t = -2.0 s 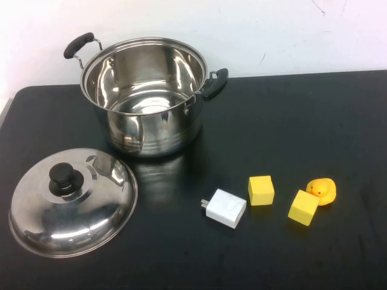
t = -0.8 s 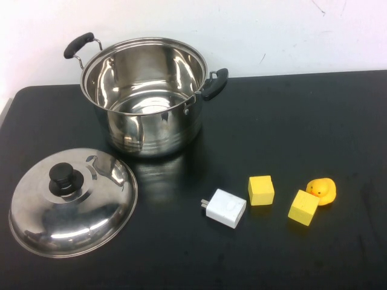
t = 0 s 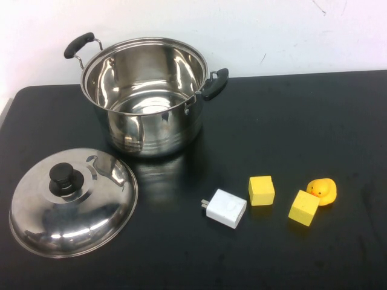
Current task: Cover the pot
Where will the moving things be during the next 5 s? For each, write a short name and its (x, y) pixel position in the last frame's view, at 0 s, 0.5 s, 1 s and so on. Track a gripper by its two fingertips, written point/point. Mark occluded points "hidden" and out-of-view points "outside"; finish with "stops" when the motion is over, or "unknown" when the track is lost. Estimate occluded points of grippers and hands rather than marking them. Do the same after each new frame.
steel lid with black knob: (73, 202) (73, 202) (73, 202) (73, 202) (74, 203) (68, 201) (27, 147) (49, 43) (132, 44) (145, 70) (147, 73)
robot's left gripper: outside outside outside outside/(35, 132) (40, 158)/(79, 161) (50, 163)/(69, 163) outside/(16, 99) outside (127, 8)/(147, 11) (139, 29)/(157, 31) (137, 35)/(156, 36)

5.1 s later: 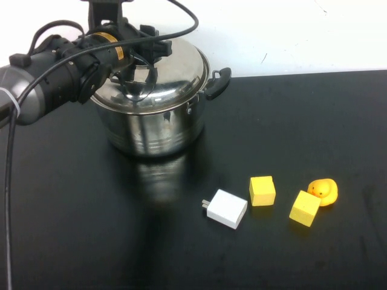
robot's left gripper: (138, 36)/(156, 37) (140, 36)/(158, 37) (121, 27)/(153, 29) outside outside (1, 72)/(2, 72) outside outside outside stops

